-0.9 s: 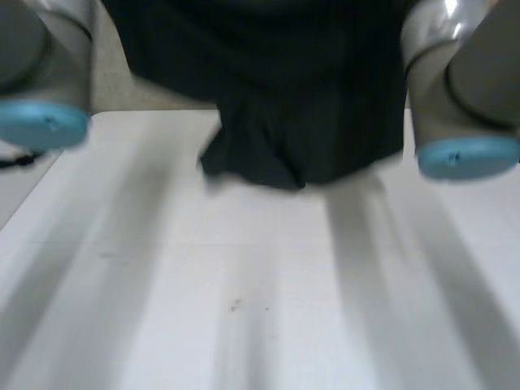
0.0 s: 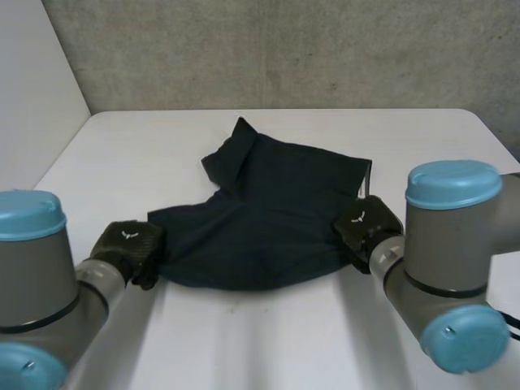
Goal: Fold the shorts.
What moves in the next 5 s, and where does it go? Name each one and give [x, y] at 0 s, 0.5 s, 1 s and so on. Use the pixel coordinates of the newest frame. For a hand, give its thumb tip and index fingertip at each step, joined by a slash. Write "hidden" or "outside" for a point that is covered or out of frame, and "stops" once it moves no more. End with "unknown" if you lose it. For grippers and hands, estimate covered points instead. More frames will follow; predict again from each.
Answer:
dark shorts: [266, 215] [258, 260] [255, 278] [254, 278] [253, 277] [252, 276] [251, 276] [250, 276] [249, 275] [249, 268] [249, 257]
left robot hand: [158, 268]/[165, 242] [180, 254]/[203, 190] [201, 225]/[222, 173] [207, 202]/[219, 176] [191, 200]/[201, 174] [175, 198]/[183, 171] [181, 207]/[189, 173] [175, 204]/[183, 179] [165, 222]/[174, 184] [163, 271]/[182, 226] [179, 351]/[199, 313]
right robot hand: [347, 253]/[336, 228] [356, 294]/[345, 270] [363, 310]/[351, 286] [365, 310]/[354, 286] [365, 311]/[354, 287] [365, 313]/[354, 289] [365, 313]/[353, 289] [365, 313]/[353, 289] [366, 311]/[354, 287] [364, 283]/[353, 258] [356, 230]/[345, 206]

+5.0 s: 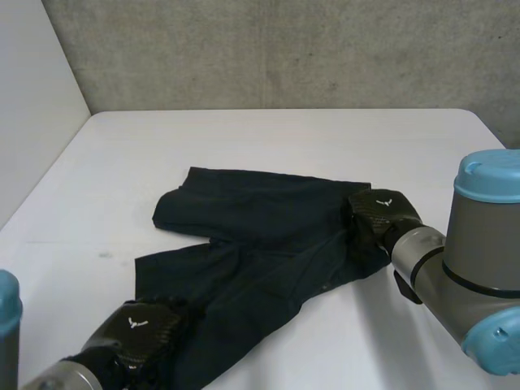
dark shorts: [249, 257] [249, 256] [265, 241] [272, 237] [280, 233] [288, 230] [300, 236] [312, 241] [309, 247] [295, 251] [281, 256]
left robot hand: [179, 351]/[199, 313] [193, 358]/[205, 327] [156, 301]/[168, 266] [174, 259]/[188, 222] [191, 218]/[208, 177] [209, 176]/[228, 132] [189, 208]/[206, 152] [169, 240]/[184, 172] [185, 256]/[198, 185] [225, 261]/[236, 194] [265, 266]/[275, 202]
right robot hand: [356, 230]/[345, 206] [353, 227]/[344, 203] [368, 258]/[357, 232] [373, 238]/[362, 200] [379, 217]/[368, 168] [384, 197]/[373, 136] [411, 224]/[401, 177] [438, 251]/[429, 219] [422, 260]/[412, 225] [379, 259]/[366, 208] [335, 257]/[319, 190]

